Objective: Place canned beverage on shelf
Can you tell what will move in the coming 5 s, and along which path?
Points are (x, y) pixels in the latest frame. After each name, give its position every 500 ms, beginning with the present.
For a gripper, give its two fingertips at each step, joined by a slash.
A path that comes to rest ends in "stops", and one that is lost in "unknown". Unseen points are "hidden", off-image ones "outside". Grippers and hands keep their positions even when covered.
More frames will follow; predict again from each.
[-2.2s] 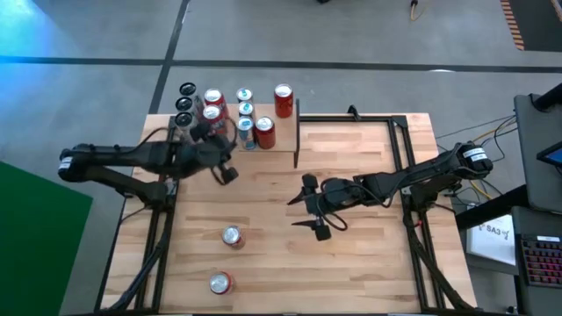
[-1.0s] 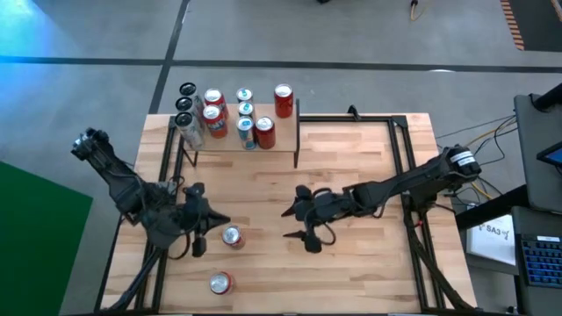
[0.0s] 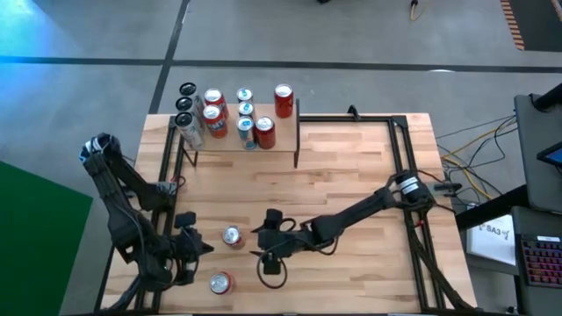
dark red soda can: (234, 237) (234, 237) (233, 236) (232, 235) (231, 233) (230, 231) (230, 231) (228, 229) (249, 218) (272, 206) (283, 184)
robot's left gripper: (213, 249)/(213, 249) (213, 251)/(213, 251) (214, 249)/(214, 249) (215, 246)/(215, 246) (215, 235)/(215, 235) (216, 233)/(216, 233) (217, 233)/(217, 233) (216, 241)/(216, 241) (211, 245)/(211, 245) (218, 227)/(218, 227) (221, 216)/(221, 216)
robot's right gripper: (250, 250)/(251, 232) (243, 248)/(247, 228) (234, 243)/(239, 222) (231, 240)/(236, 220) (230, 242)/(233, 220) (227, 238)/(230, 218) (227, 237)/(229, 220) (226, 236)/(227, 217) (249, 232)/(249, 211) (274, 211)/(275, 190) (280, 171)/(286, 152)

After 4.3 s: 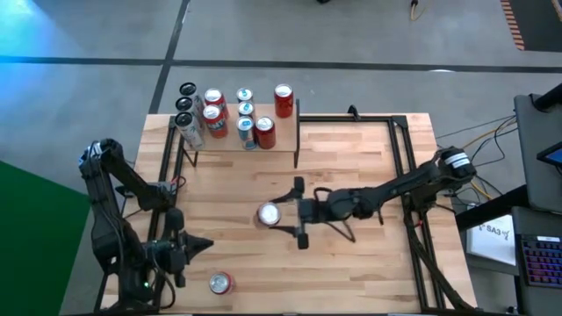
dark red soda can: (268, 215) (278, 193) (289, 170) (299, 147) (293, 165) (287, 183) (278, 185) (272, 187) stops
robot's left gripper: (213, 242)/(213, 242) (220, 220)/(220, 220) (221, 216)/(221, 216) (222, 201)/(222, 201) (235, 188)/(235, 188) (246, 193)/(246, 194) (254, 184)/(260, 200) (259, 188)/(267, 207) (258, 188)/(267, 205) (257, 187)/(268, 203) (258, 183)/(270, 198)
robot's right gripper: (268, 226)/(267, 205) (280, 186)/(284, 166) (283, 165)/(289, 146) (294, 152)/(303, 136) (302, 146)/(314, 132) (287, 195)/(287, 176) (275, 195)/(279, 176) (267, 193)/(275, 177) (265, 192)/(273, 177) stops

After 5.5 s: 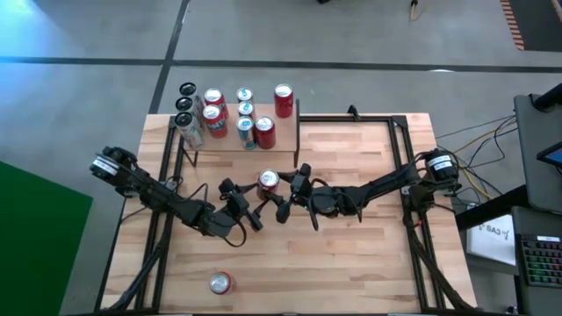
dark red soda can: (268, 185) (266, 190) (266, 190) (270, 201) (227, 235) (227, 248) (260, 241) (277, 241) (278, 236) (279, 231) (280, 227)
robot's left gripper: (260, 184)/(270, 197) (260, 180)/(274, 198) (266, 181)/(276, 196) (272, 192)/(278, 210) (243, 230)/(229, 250) (243, 247)/(226, 265) (272, 237)/(261, 257) (287, 234)/(277, 254) (290, 224)/(283, 245) (291, 222)/(284, 244) (291, 216)/(285, 241)
robot's right gripper: (263, 191)/(271, 176) (262, 196)/(269, 180) (262, 195)/(269, 179) (263, 202)/(271, 180) (289, 231)/(281, 203) (280, 239)/(272, 211) (279, 240)/(271, 211) (279, 244)/(270, 216) (278, 243)/(270, 216) stops

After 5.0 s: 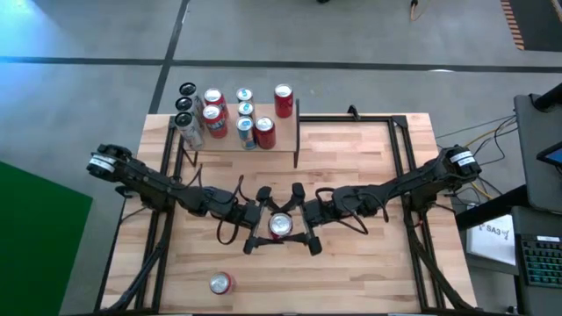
dark red soda can: (280, 227) (287, 211) (290, 161) (288, 125) (287, 106) (289, 109) (293, 109) (293, 110) (289, 112) stops
robot's left gripper: (291, 216)/(285, 241) (272, 197)/(269, 222) (243, 160)/(248, 186) (218, 138)/(228, 162) (210, 134)/(222, 157) (214, 136)/(225, 159) stops
robot's right gripper: (277, 240)/(271, 218) (280, 222)/(279, 200) (280, 167)/(287, 147) (281, 109)/(289, 92) (277, 107)/(283, 90) (281, 111)/(286, 94) (285, 108)/(292, 93) (285, 108)/(293, 93) (281, 109)/(289, 96) (279, 111)/(287, 98) (277, 114)/(285, 101)

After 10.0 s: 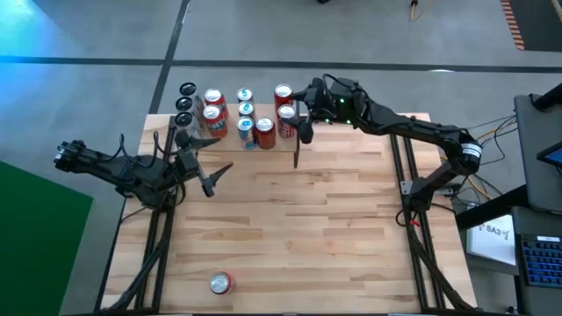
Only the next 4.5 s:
robot's right gripper: (280, 119)/(286, 98) (268, 127)/(272, 107) (261, 132)/(263, 112) (261, 132)/(264, 111) (259, 135)/(262, 115) stops

